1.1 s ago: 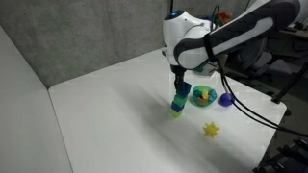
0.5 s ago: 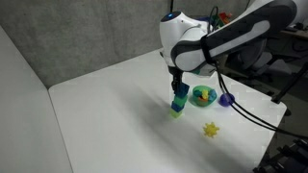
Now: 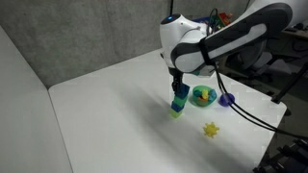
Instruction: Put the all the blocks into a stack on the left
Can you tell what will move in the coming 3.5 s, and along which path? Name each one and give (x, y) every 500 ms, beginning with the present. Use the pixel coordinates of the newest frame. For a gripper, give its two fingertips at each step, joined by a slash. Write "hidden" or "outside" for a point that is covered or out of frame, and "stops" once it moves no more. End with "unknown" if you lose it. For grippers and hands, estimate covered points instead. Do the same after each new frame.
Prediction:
gripper: (181, 83)/(179, 91) (181, 85)/(179, 93) (181, 79)/(178, 91) (182, 74)/(175, 84) (189, 71)/(180, 80) (211, 70)/(200, 79) (241, 69)/(229, 76) (272, 46)/(256, 51)

